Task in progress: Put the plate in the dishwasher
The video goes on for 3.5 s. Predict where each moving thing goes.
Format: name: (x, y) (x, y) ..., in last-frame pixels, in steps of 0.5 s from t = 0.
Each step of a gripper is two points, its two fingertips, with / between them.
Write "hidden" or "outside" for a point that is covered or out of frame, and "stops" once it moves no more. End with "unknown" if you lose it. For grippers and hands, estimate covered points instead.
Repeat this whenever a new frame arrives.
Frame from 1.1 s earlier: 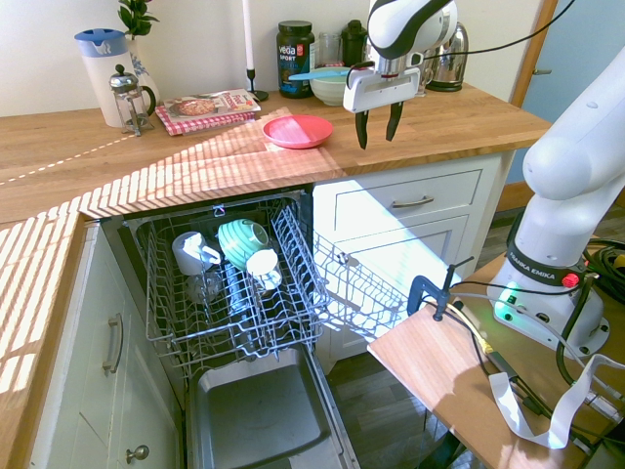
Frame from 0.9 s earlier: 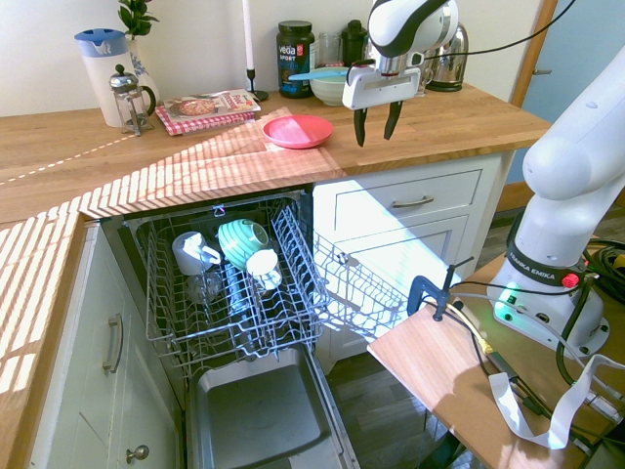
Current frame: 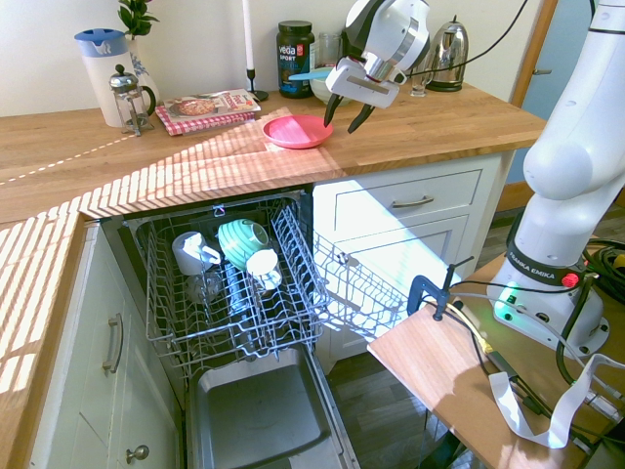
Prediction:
pink plate: (298, 131) (298, 131) (291, 132) (284, 136) (259, 168) (228, 207) (202, 244) (211, 271)
robot gripper: (325, 126)/(350, 132) (317, 127)/(335, 131) (316, 135)/(325, 138) (311, 132)/(316, 132) (273, 157)/(276, 157) (226, 189)/(228, 190) (186, 222)/(188, 224) (187, 260)/(189, 262)

